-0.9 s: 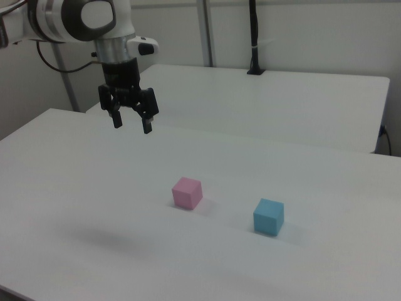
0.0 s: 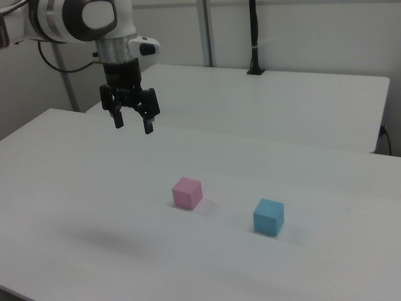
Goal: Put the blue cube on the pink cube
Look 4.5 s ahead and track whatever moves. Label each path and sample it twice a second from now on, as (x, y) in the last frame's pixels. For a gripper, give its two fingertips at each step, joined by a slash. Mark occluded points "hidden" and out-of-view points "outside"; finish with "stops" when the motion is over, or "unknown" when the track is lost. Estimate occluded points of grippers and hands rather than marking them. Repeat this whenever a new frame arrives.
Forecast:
blue cube: (269, 217) (269, 217) (269, 217) (269, 217) (269, 217) (268, 212) (268, 204) (212, 159) (200, 167) (188, 174)
gripper: (149, 133)/(121, 127) (156, 128)/(129, 123) (208, 151)/(178, 147) (265, 187)/(232, 182) (283, 206)/(252, 200) (284, 218)/(254, 212) (278, 208)/(258, 203) (222, 164)/(203, 159) (189, 167)/(171, 164) (195, 178)/(176, 176)

